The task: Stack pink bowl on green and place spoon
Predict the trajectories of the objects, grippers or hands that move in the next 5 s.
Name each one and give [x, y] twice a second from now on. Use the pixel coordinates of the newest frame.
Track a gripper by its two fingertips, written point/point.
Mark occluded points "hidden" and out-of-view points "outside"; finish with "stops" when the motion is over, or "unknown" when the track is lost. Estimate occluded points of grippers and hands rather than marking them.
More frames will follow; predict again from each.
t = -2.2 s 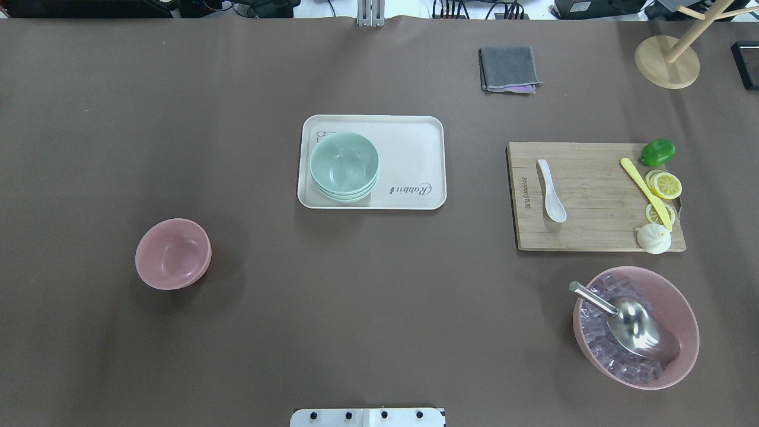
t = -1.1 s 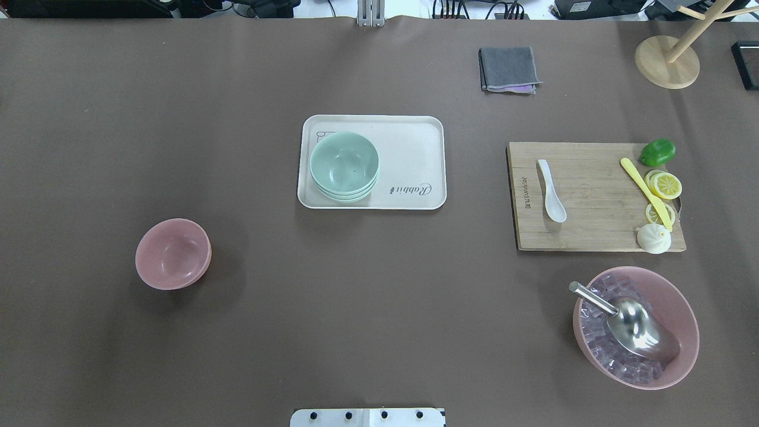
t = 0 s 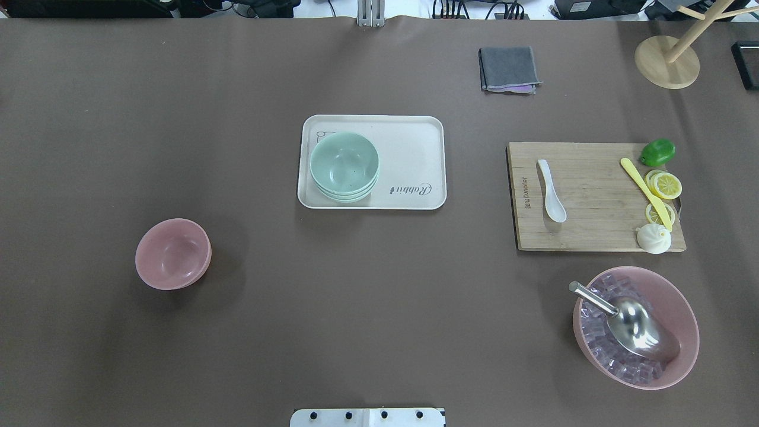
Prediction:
small pink bowl: [173, 254] [173, 254] [173, 254] [173, 254] [173, 254] [173, 254] [173, 254] [173, 254] [173, 254] [178, 247] [193, 222]
robot's left gripper: outside outside outside outside outside/[7, 144] [36, 146]/[74, 143] [94, 193]/[134, 187] [111, 238]/[149, 233] [123, 249]/[153, 246] [146, 247]/[149, 246] [157, 240]/[158, 240]

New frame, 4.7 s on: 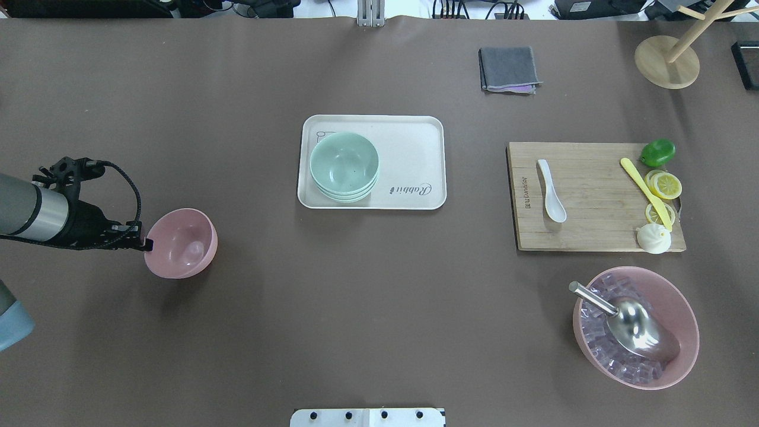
small pink bowl: [180, 243] [201, 211] [221, 178] [241, 146] [255, 131] [262, 128] [267, 127] [286, 121] [305, 120] [321, 131] [337, 143]
white ceramic spoon: [551, 195] [551, 195] [551, 195] [551, 195] [551, 195] [552, 195] [556, 196] [560, 183] [562, 173] [561, 168] [560, 163]
robot's left gripper: [149, 246]/[151, 246] [161, 224]/[162, 224] [187, 178]/[188, 178] [205, 158]/[207, 157] [219, 146]/[220, 145] [227, 143]/[229, 142] [231, 142]/[233, 141] [239, 138]/[240, 137] [281, 135]/[282, 134] [305, 148]/[307, 147] [306, 156]/[307, 155]
robot's right gripper: outside outside [650, 132]/[695, 131] [562, 138]/[604, 137] [528, 168]/[567, 165] [532, 178]/[568, 173] [543, 181]/[557, 179] [547, 170]/[550, 170] [550, 152]/[553, 152] [549, 145]/[553, 145] [548, 144]/[552, 144]

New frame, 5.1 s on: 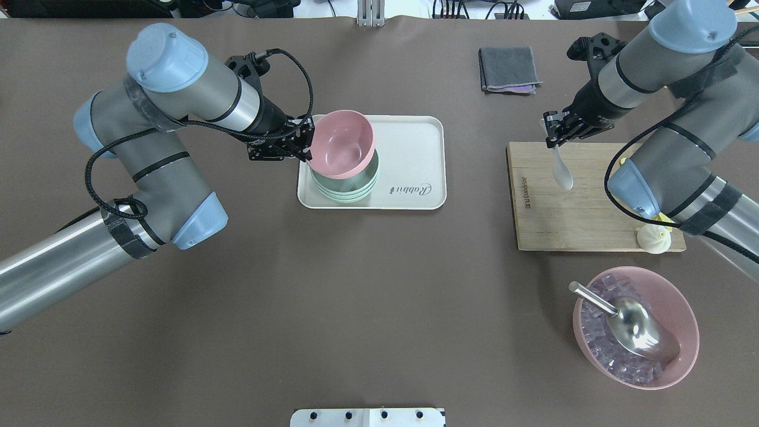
small pink bowl: [340, 145] [343, 152] [344, 155] [344, 160] stops
white ceramic spoon: [560, 163] [560, 163] [560, 163] [560, 163] [554, 157] [497, 137] [403, 134] [359, 150] [350, 153] stops
robot's left gripper: [306, 156]/[307, 156] [308, 163]/[310, 163] [309, 167]/[311, 166] [309, 167]/[311, 166] [292, 170]/[324, 156] [266, 151]/[305, 132] [181, 149]/[221, 137] [153, 154]/[194, 144] [153, 154]/[193, 145] [150, 152]/[191, 142] [56, 125]/[101, 125]
robot's right gripper: [548, 144]/[552, 144] [548, 143]/[551, 143] [548, 143]/[551, 143] [548, 143]/[551, 143] [547, 143]/[551, 143] [499, 111]/[502, 112] [398, 108]/[402, 110] [363, 125]/[366, 126] [357, 123]/[370, 128] [352, 113]/[395, 130] [467, 109]/[514, 115]

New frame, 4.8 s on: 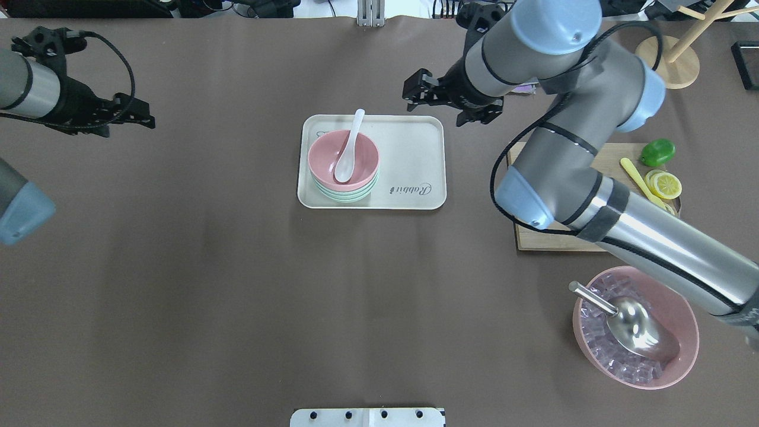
robot's left gripper: [107, 132]/[150, 125] outside/[22, 137] outside outside outside outside outside outside outside outside outside
robot's right gripper: [412, 108]/[456, 121] [570, 128]/[621, 121] [754, 169]/outside outside outside outside outside stops

